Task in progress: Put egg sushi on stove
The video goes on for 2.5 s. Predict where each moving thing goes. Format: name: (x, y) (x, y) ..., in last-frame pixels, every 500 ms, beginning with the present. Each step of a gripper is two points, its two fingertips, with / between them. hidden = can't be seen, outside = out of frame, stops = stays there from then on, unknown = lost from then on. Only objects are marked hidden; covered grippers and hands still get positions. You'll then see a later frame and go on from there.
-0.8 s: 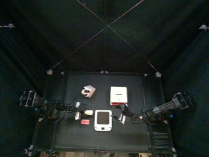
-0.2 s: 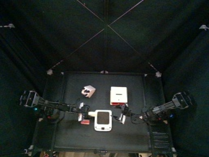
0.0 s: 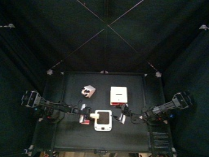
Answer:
egg sushi: (95, 116) (101, 118) (102, 118) stops
robot's left gripper: (95, 114)/(93, 120) (101, 116)/(99, 122) stops

